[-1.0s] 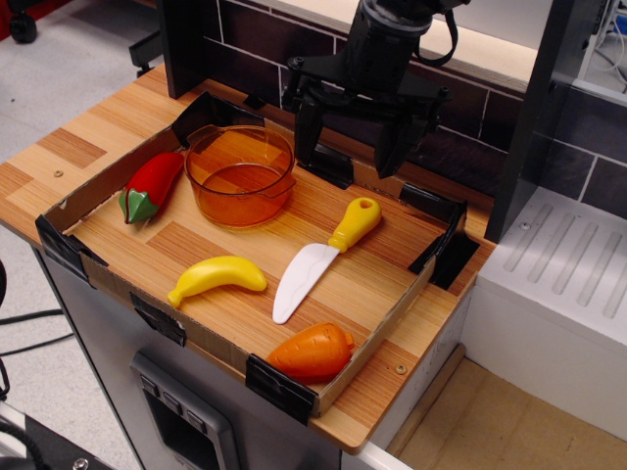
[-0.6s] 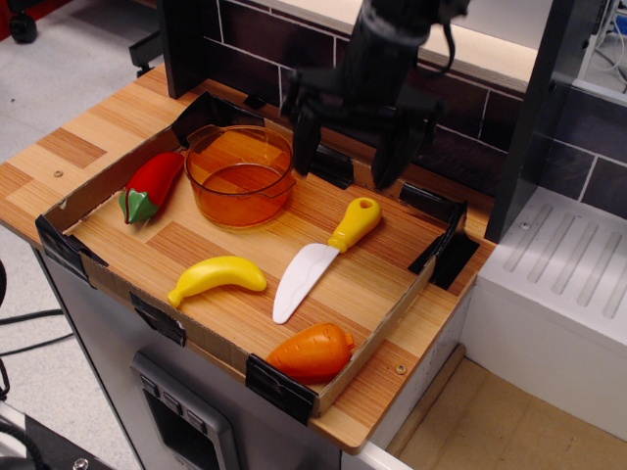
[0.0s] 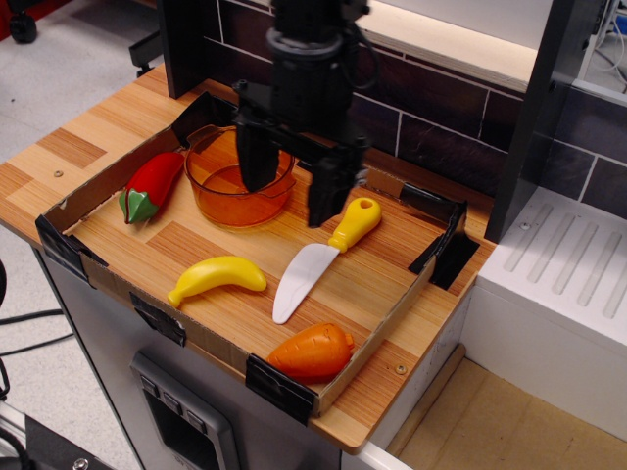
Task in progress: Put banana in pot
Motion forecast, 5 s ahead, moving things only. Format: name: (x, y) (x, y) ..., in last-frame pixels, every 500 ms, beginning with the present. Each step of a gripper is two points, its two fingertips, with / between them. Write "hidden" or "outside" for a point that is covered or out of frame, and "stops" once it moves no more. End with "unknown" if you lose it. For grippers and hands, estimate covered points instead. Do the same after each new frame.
yellow toy banana: (218, 275) (218, 275) (218, 275) (218, 275) (218, 275) (216, 264) (219, 239) (237, 165) (243, 117) (230, 141) (226, 167)
black robot gripper: (255, 189)/(318, 225) (225, 208)/(268, 254) (196, 217)/(225, 270) (191, 232)/(221, 285) (188, 242)/(217, 295) (199, 255)/(208, 284) (203, 230)/(213, 258) (212, 160)/(229, 182) (216, 117)/(240, 134) (202, 133)/(230, 153) (196, 130)/(246, 162)

